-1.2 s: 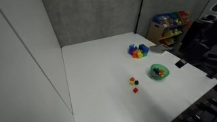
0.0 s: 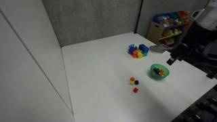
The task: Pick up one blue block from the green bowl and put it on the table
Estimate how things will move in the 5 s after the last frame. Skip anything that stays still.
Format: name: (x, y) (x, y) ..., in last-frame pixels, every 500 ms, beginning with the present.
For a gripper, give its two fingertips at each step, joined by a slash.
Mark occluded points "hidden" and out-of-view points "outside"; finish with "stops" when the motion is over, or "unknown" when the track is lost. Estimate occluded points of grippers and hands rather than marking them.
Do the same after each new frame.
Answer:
small dark blue block: (155, 70) (155, 70) (155, 70) (155, 70) (155, 70) (155, 70) (155, 70) (155, 70) (155, 68) (151, 65) (146, 68)
gripper: (179, 61)/(169, 64) (172, 61)/(163, 65) (167, 62)/(159, 66) (164, 62)/(156, 66) (165, 62)/(157, 66) (164, 65)/(157, 69) (162, 67)/(155, 70) (160, 69)/(155, 71) (159, 69)/(156, 70) (156, 63)/(153, 64) (149, 68)/(147, 69)

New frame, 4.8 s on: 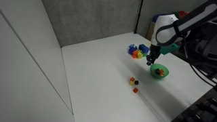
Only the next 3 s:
small dark blue block: (149, 64) (142, 75) (140, 83) (143, 86) (145, 85) stops
gripper: (152, 64)/(150, 65) (146, 75)/(143, 77) (144, 82)/(141, 84) (145, 84)/(141, 87) (149, 76)/(141, 82) (157, 64)/(148, 68) (170, 49)/(160, 52)

